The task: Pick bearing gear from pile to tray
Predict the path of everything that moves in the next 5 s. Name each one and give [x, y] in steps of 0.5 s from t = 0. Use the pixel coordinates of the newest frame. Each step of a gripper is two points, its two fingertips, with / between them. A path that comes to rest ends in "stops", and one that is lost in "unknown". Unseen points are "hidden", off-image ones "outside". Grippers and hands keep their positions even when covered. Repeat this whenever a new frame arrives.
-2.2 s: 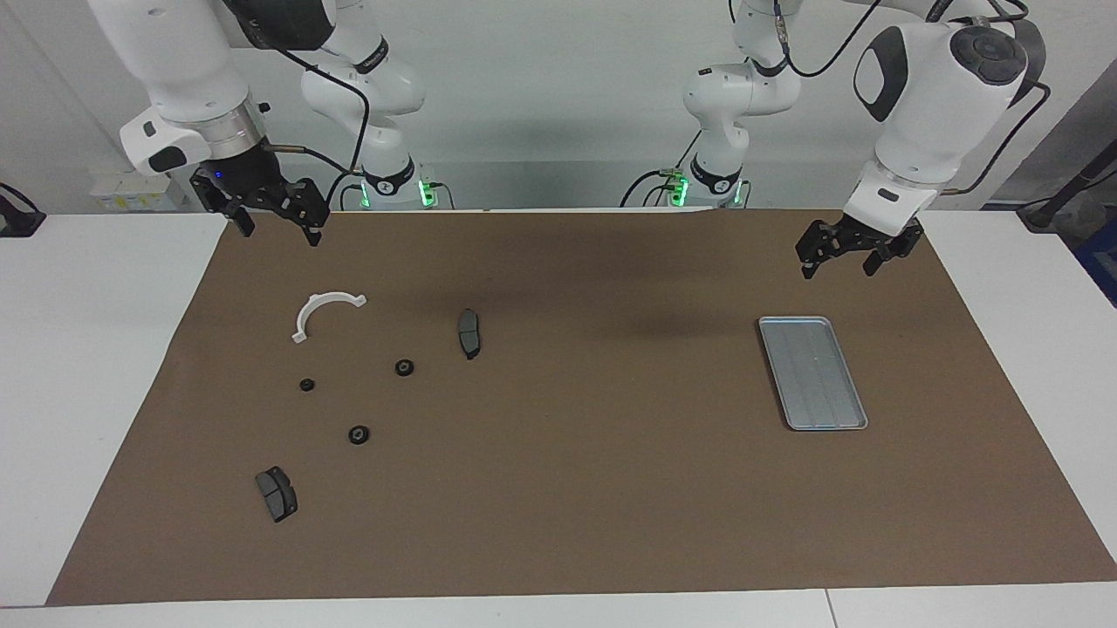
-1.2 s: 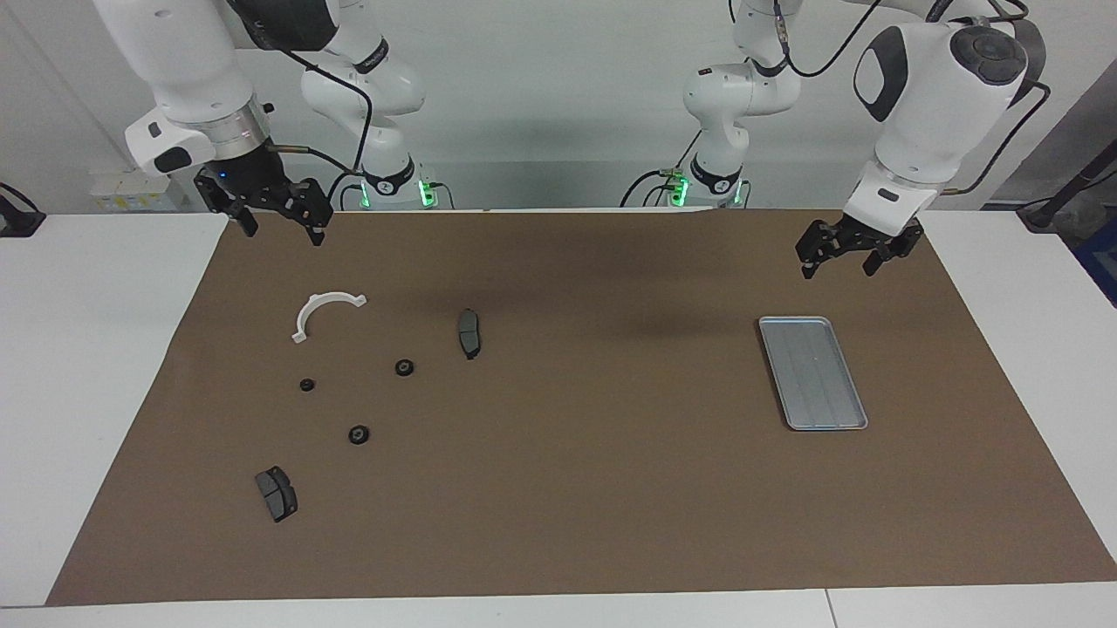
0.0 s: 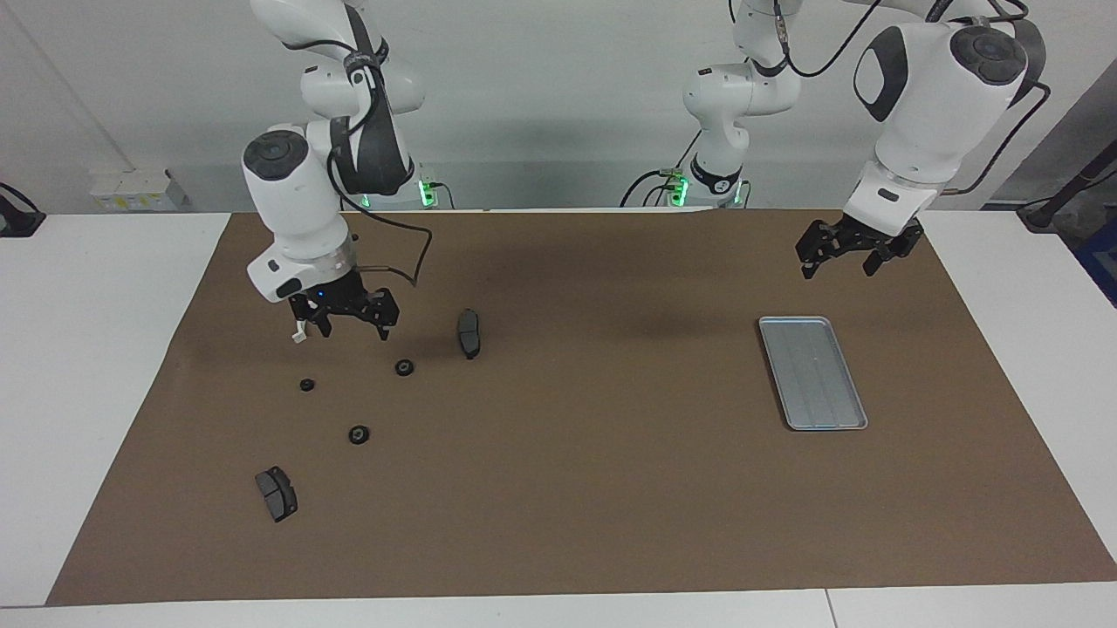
black bearing gear: [405, 368] [405, 368] [405, 368] [405, 368] [404, 365] [436, 350] [524, 331] [591, 335] [607, 338] stops
robot's left gripper: [812, 274]/[868, 270] [812, 274]/[868, 270] [812, 274]/[868, 270] [812, 274]/[868, 270] [812, 274]/[868, 270] [812, 274]/[868, 270] [812, 274]/[868, 270] [812, 274]/[868, 270] [812, 273]/[869, 270] [778, 289]/[834, 286] [678, 318]/[730, 315]
robot's right gripper: [331, 334]/[384, 337] [369, 363]/[418, 364] [376, 374]/[423, 374] [385, 375]/[422, 374] [395, 369]/[412, 368] [420, 352]/[438, 354] [521, 332]/[538, 334] [587, 336]/[604, 339] [597, 337]/[619, 340] [559, 351]/[604, 359] [451, 397]/[501, 405]

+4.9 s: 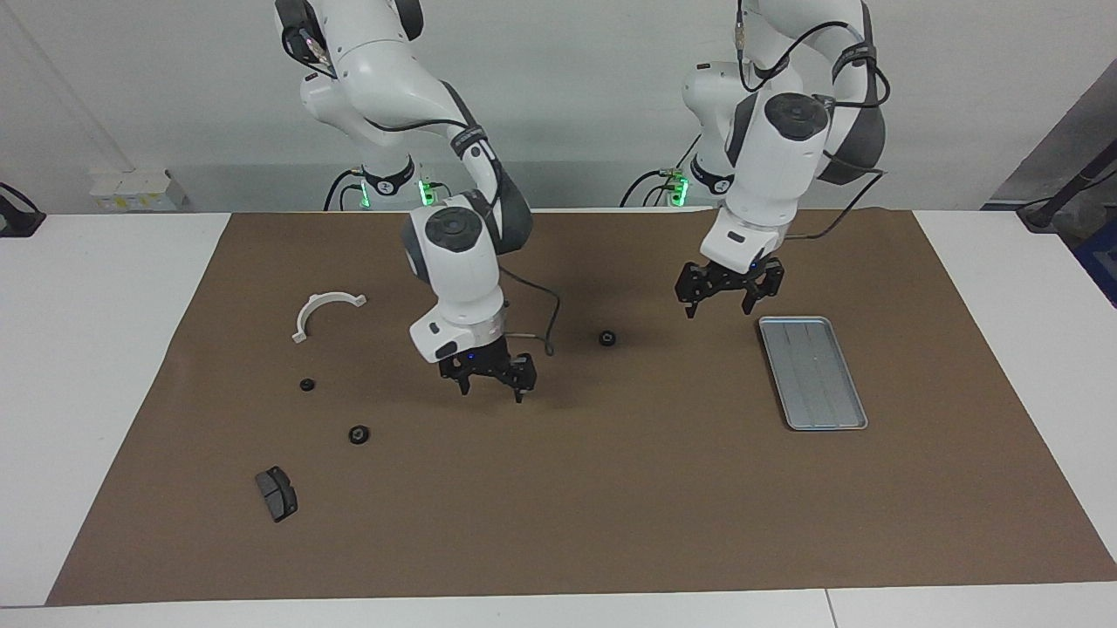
black bearing gear: [607, 338] [607, 338] [607, 338] [607, 338] [607, 338] [621, 346] [722, 364] [823, 374] stops
black bearing gear: [358, 434] [358, 434] [358, 434] [358, 434] [358, 434] [367, 433] [453, 403] [564, 363] [602, 347] stops
robot's left gripper: [693, 315]/[745, 311] [622, 325]/[670, 325] [594, 339]/[638, 340] [586, 341]/[628, 343] [593, 339]/[617, 341] [599, 339]/[616, 340] [726, 379]/[743, 375] [821, 371]/[838, 369] [811, 365]/[836, 361] [788, 373]/[827, 368] [662, 363]/[700, 358]
robot's right gripper: [468, 391]/[518, 399] [372, 406]/[422, 412] [335, 412]/[382, 415] [334, 428]/[374, 431] [340, 436]/[368, 438] [353, 438]/[371, 438] [426, 413]/[444, 414] [561, 359]/[578, 361] [596, 345]/[615, 347] [554, 360]/[600, 367] [435, 387]/[483, 395]

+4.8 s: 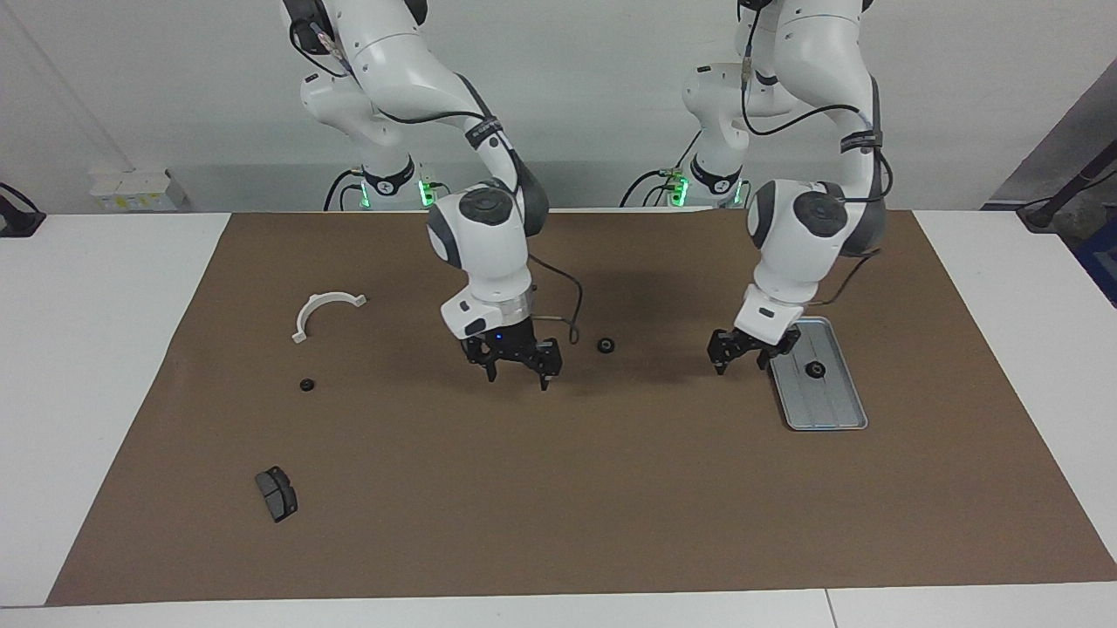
black bearing gear: [606, 345] [606, 345] [606, 345] [606, 345] [603, 345] [610, 346] [710, 356] [806, 364] [826, 345] stops
small black bearing gear: [307, 384] [307, 384] [307, 384] [307, 384] [308, 386] [309, 385] [313, 383] [320, 380] [406, 374] [556, 342] [595, 358]
robot's left gripper: [720, 372]/[758, 367] [610, 348]/[647, 344] [589, 347]/[623, 345] [586, 347]/[618, 345] [586, 348]/[613, 346] [593, 349]/[609, 348] [661, 375]/[678, 371] [802, 366]/[819, 364] [820, 343]/[838, 343] [807, 345]/[848, 346] [724, 365]/[763, 358]
robot's right gripper: [493, 380]/[541, 387] [384, 387]/[433, 394] [303, 393]/[353, 397] [279, 390]/[321, 391] [303, 391]/[313, 392] [307, 386]/[311, 386] [302, 383]/[322, 383] [310, 381]/[322, 381] [398, 375]/[410, 376] [549, 344]/[560, 346] [585, 354]/[608, 358]

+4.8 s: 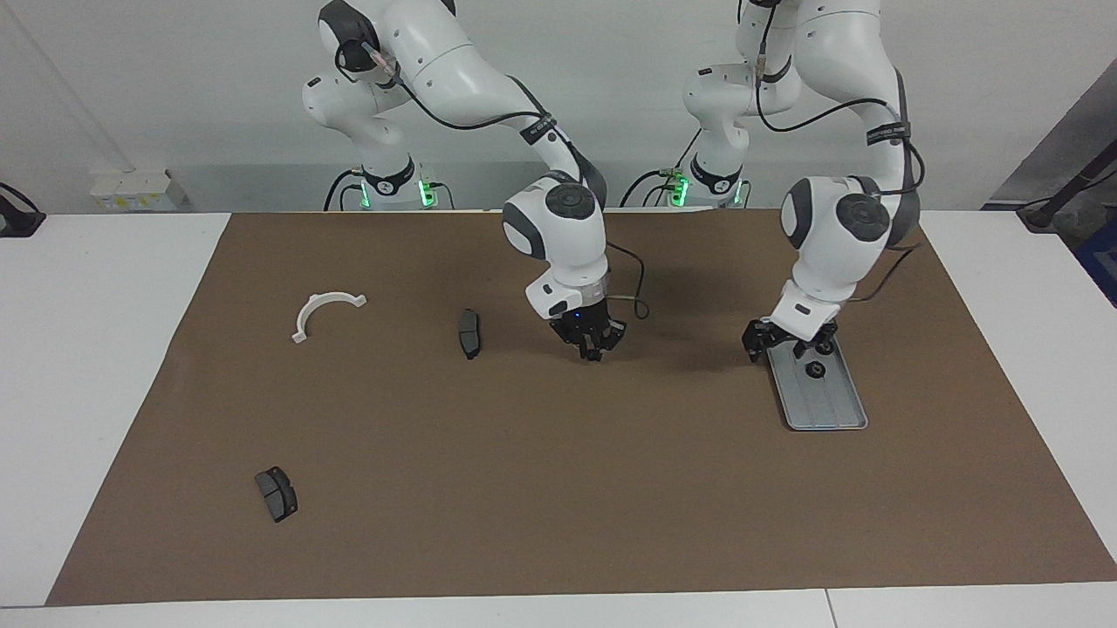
small black bearing gear: [593, 356] [599, 363] [599, 363] [599, 363] [599, 363] [598, 363] [606, 365] [690, 381] [790, 393] [802, 391] [803, 391]
robot's left gripper: [756, 360]/[796, 356] [670, 377]/[706, 366] [599, 369]/[633, 365] [588, 374]/[619, 373] [584, 369]/[608, 370] [586, 365]/[604, 366] [590, 364]/[602, 365] [690, 395]/[703, 392] [795, 393]/[807, 390] [797, 388]/[832, 381] [818, 328]/[872, 316]
robot's right gripper: [584, 356]/[597, 359] [551, 360]/[595, 368] [406, 348]/[456, 358] [277, 292]/[332, 305] [245, 259]/[304, 271] [278, 252]/[339, 260] [282, 245]/[342, 253] stops

